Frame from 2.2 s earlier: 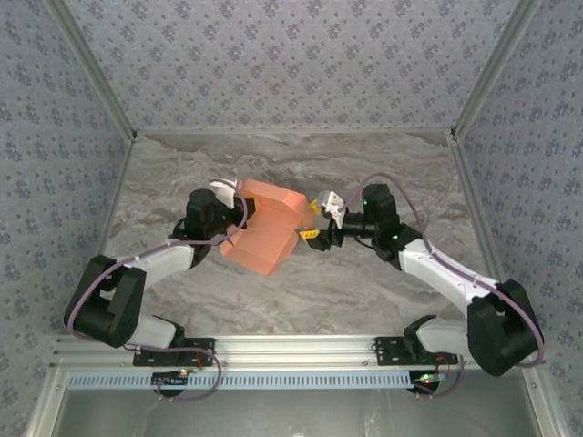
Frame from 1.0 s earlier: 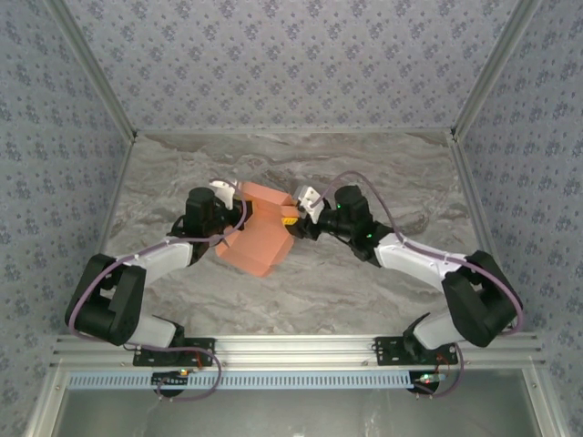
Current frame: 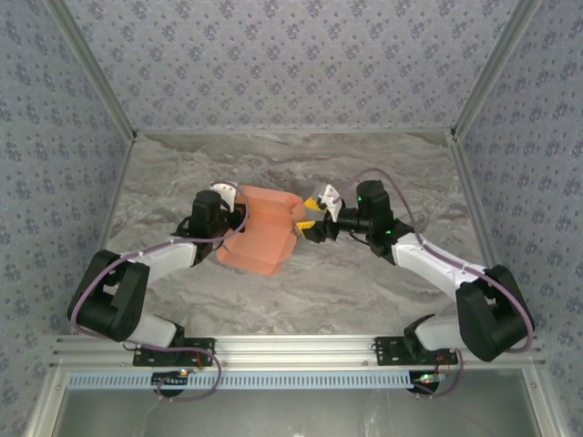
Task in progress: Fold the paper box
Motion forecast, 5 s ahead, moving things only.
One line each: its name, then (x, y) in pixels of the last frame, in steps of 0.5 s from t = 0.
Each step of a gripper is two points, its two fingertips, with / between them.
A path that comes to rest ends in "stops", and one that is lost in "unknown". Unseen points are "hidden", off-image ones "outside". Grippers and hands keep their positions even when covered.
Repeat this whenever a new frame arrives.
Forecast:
orange paper box: (261, 229) (261, 229) (261, 229) (261, 229) (259, 227) (265, 226) (268, 224) (283, 230) (285, 248) (286, 252) (289, 251)
robot's left gripper: (245, 206)/(247, 206) (246, 206)/(247, 206) (246, 205)/(247, 206) (247, 206)/(248, 206) (246, 205)/(247, 205) (242, 208)/(243, 208) (241, 209)/(248, 208) (242, 211)/(261, 211) (221, 218)/(246, 215) (235, 221)/(257, 219) (237, 222)/(259, 219)
robot's right gripper: (297, 224)/(305, 205) (306, 222)/(310, 210) (295, 227)/(299, 215) (314, 216)/(323, 202) (287, 216)/(294, 204) (281, 206)/(292, 198) (285, 197)/(292, 194) (301, 202)/(306, 199) (292, 223)/(297, 218) (295, 232)/(306, 222) (299, 228)/(312, 217)

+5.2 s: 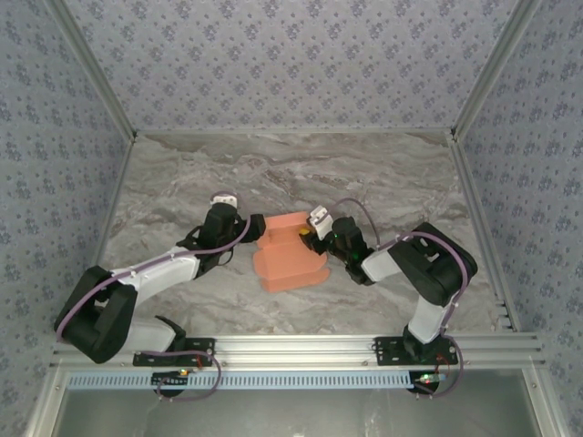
orange paper box: (290, 251) (287, 253) (289, 252) (291, 250) (291, 249) (291, 248) (292, 246) (295, 240) (297, 239) (299, 239) (295, 244)
robot's right gripper: (302, 228)/(313, 219) (299, 237)/(313, 222) (309, 247)/(318, 230) (310, 238)/(319, 224) (320, 231)/(331, 218) (302, 218)/(308, 211) (303, 221)/(311, 216) (301, 218)/(313, 212) (300, 216)/(315, 207) (299, 207)/(305, 203) (303, 216)/(308, 213)

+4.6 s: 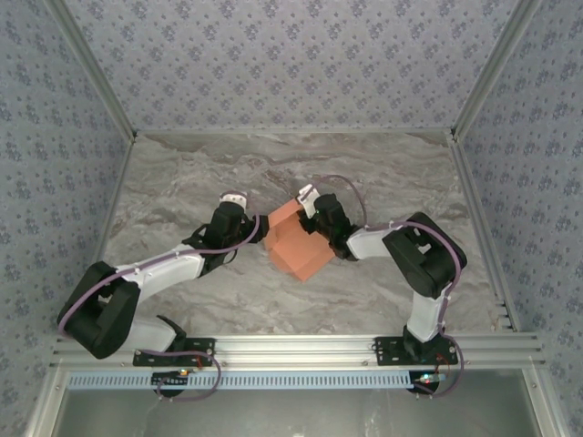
orange paper box: (299, 239) (294, 245) (291, 250) (294, 247) (297, 245) (300, 246) (302, 246) stops
robot's left gripper: (244, 219)/(264, 220) (245, 222)/(263, 223) (250, 218)/(267, 220) (252, 218)/(268, 220) (259, 216)/(274, 218) (262, 215)/(277, 218) (265, 216)/(279, 218) stops
robot's right gripper: (300, 208)/(305, 204) (303, 224)/(308, 220) (303, 227)/(311, 223) (309, 218)/(311, 217) (307, 221)/(316, 217) (310, 220)/(322, 214) (318, 211)/(322, 209) (320, 212)/(325, 211) (315, 223)/(324, 220) (321, 214)/(326, 213) (325, 218)/(335, 216)

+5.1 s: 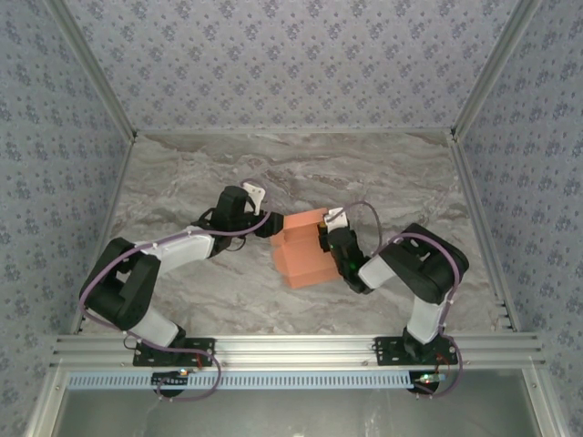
robot's right gripper: (324, 221)/(336, 218) (322, 229)/(335, 222) (271, 251)/(281, 239) (272, 245)/(285, 235) (276, 242)/(290, 233) (294, 242)/(307, 229) (356, 200)/(385, 199) (345, 202)/(359, 222) (338, 205)/(348, 234) (331, 200)/(346, 229) (325, 209)/(339, 231)

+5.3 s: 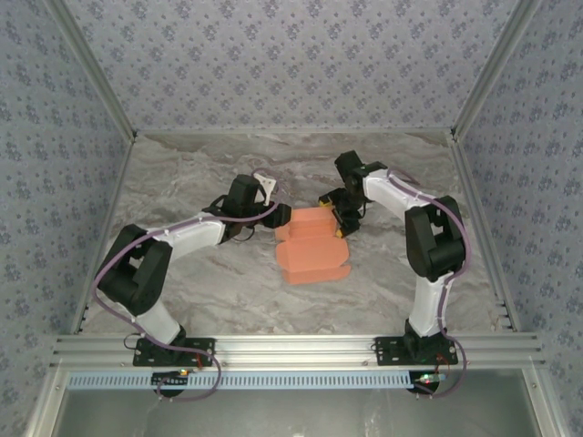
orange paper box: (312, 246) (312, 246) (310, 254) (309, 259) stops
robot's left gripper: (278, 211)/(289, 213) (279, 211)/(290, 214) (268, 218)/(286, 222) (251, 223)/(270, 236) (257, 242)/(273, 258) (262, 246)/(275, 260) (275, 247)/(283, 256) (276, 237)/(285, 242) (280, 228)/(288, 232) (280, 229)/(294, 235) (282, 232)/(290, 236)
robot's right gripper: (325, 211)/(337, 232) (326, 217)/(335, 233) (329, 221)/(336, 236) (328, 218)/(339, 239) (321, 218)/(334, 242) (322, 224)/(330, 239) (323, 225)/(329, 237) (327, 223)/(331, 236) stops

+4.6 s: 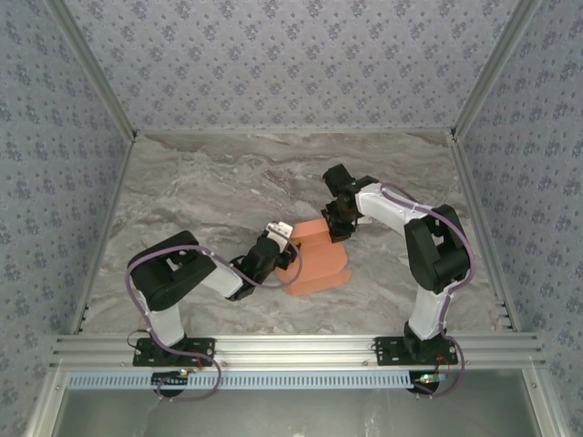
orange paper box: (312, 257) (313, 259) (310, 255) (302, 243) (299, 235) (300, 236) (303, 232) (308, 227) (310, 226) (308, 227) (305, 229)
robot's left gripper: (280, 232)/(295, 239) (282, 233)/(289, 236) (281, 232)/(287, 235) (268, 213)/(273, 215) (273, 221)/(277, 222) (273, 224)/(277, 224) (272, 222)/(278, 222) (267, 218)/(279, 220) (272, 210)/(285, 216) (284, 206)/(292, 209) (286, 206)/(289, 207)
robot's right gripper: (328, 225)/(332, 238) (329, 226)/(333, 239) (329, 221)/(337, 245) (352, 204)/(367, 227) (314, 212)/(329, 202) (315, 215)/(325, 209) (317, 212)/(320, 210) (334, 210)/(336, 210) (337, 213)/(339, 213) (335, 217)/(337, 218) (335, 221)/(337, 221)

